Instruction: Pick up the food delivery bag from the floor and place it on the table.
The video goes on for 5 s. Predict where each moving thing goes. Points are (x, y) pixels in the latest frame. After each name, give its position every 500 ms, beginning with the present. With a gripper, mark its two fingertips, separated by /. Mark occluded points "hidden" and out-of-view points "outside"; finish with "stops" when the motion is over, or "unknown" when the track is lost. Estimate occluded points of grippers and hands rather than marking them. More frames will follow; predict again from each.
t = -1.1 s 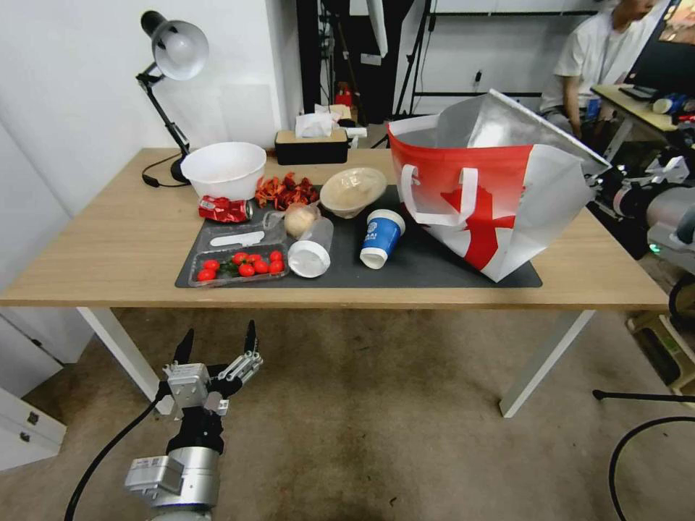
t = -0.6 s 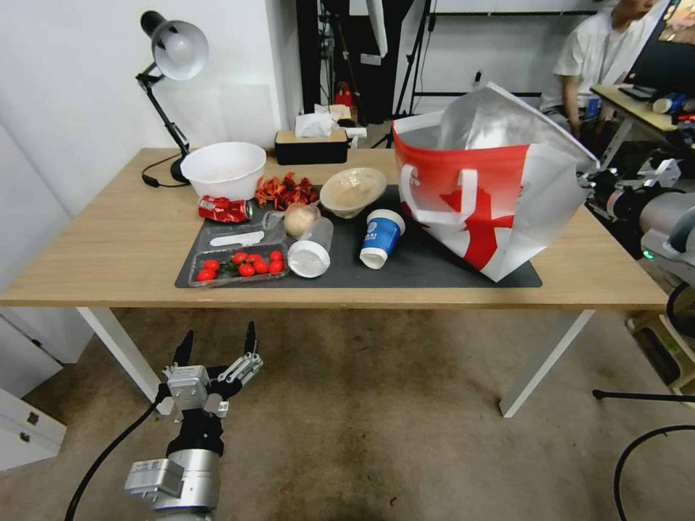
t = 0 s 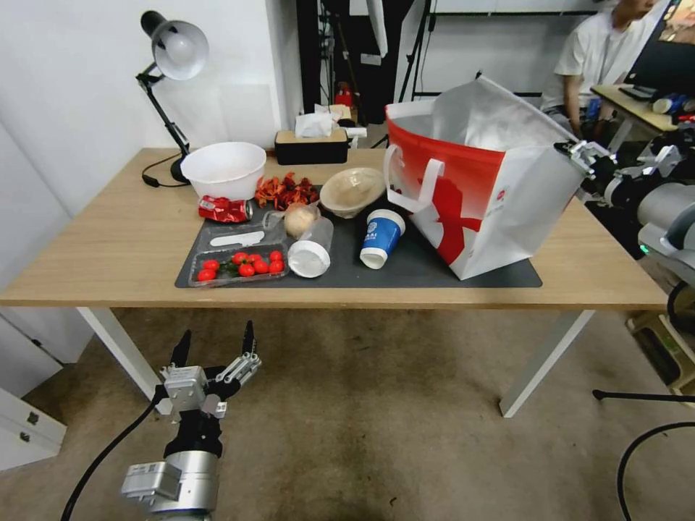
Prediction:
robot's left gripper: (192, 331)/(251, 322) (195, 332)/(254, 323) (197, 332)/(255, 324) (194, 329)/(253, 320) (186, 325)/(247, 316) (169, 312)/(233, 301) (177, 309)/(242, 301) (186, 313)/(250, 306) (200, 320)/(261, 315) stops
robot's right gripper: (576, 176)/(559, 145) (590, 177)/(563, 140) (607, 169)/(575, 136) (616, 145)/(571, 128) (611, 137)/(562, 128) (619, 138)/(554, 142) (599, 214)/(525, 216) (559, 292)/(485, 289) (527, 319)/(456, 317) (526, 313)/(454, 313) (526, 312)/(455, 313)

